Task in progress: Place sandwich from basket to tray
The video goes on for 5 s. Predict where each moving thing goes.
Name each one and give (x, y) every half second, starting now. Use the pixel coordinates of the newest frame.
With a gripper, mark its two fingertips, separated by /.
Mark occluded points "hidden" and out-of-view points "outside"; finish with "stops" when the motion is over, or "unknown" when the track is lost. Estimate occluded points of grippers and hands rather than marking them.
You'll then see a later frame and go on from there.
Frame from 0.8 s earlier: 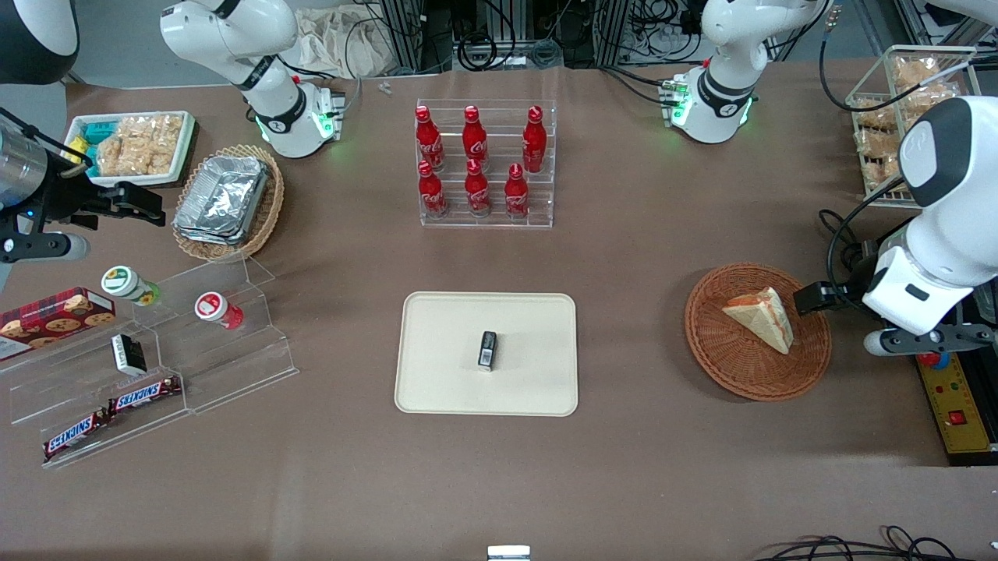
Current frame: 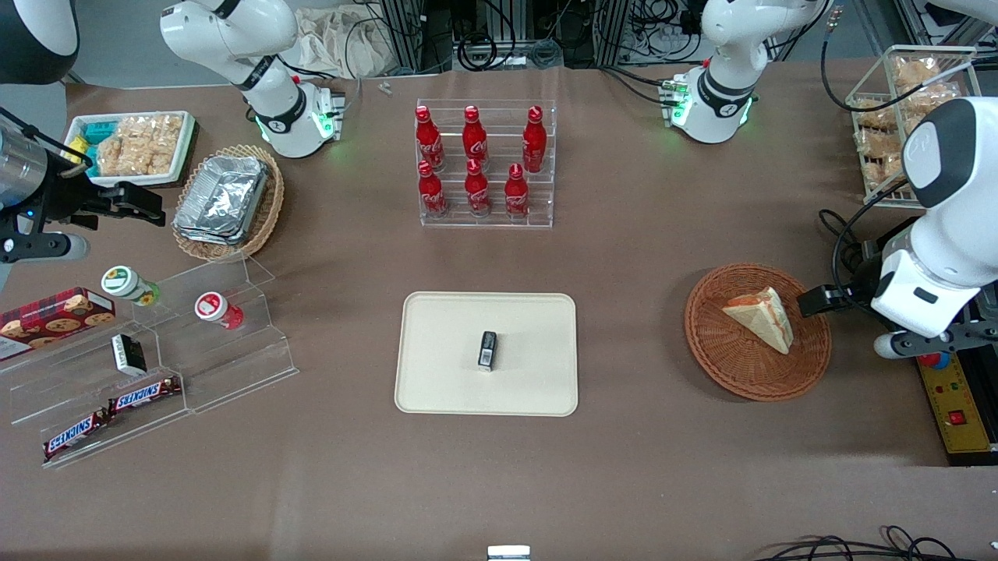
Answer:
wrapped triangular sandwich: (763, 318) (763, 318) (763, 318) (763, 318) (763, 318) (763, 318) (766, 316) (782, 321) (802, 318) (725, 325) (615, 360)
gripper: (806, 322)/(862, 311) (790, 326)/(831, 296) (789, 327)/(822, 297) (785, 312)/(813, 283) (771, 315)/(795, 287) (759, 315)/(782, 287) (764, 311)/(773, 298) (778, 312)/(782, 307) (807, 313)/(813, 307) (734, 310)/(744, 309) (608, 346)/(616, 347)

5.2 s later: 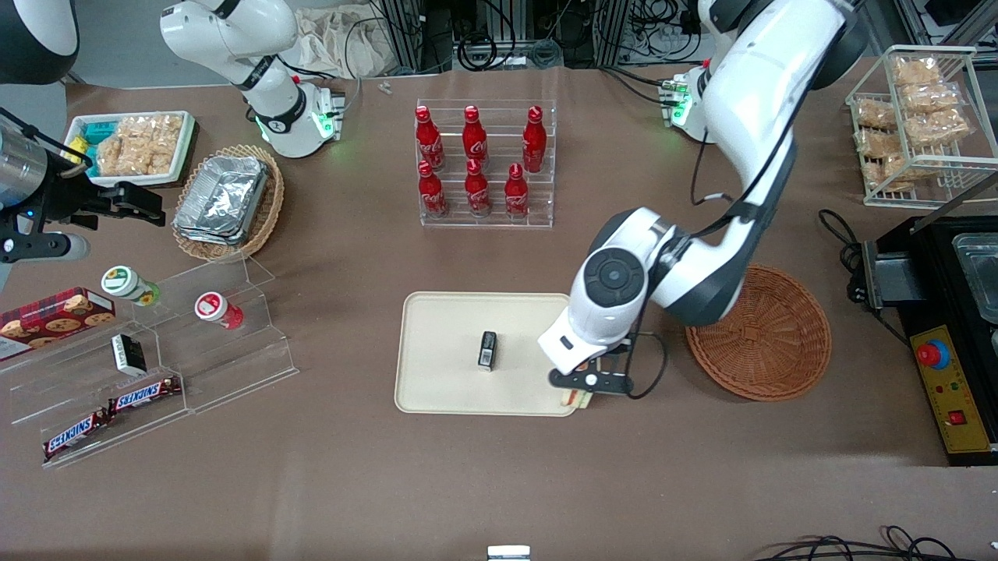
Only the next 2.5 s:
wrapped triangular sandwich: (579, 372) (553, 370) (548, 366) stops
gripper: (581, 358)/(589, 359) (553, 358)/(561, 358) (541, 351)/(555, 350) (537, 351)/(581, 348) (606, 324)/(658, 313) (723, 278)/(782, 273)

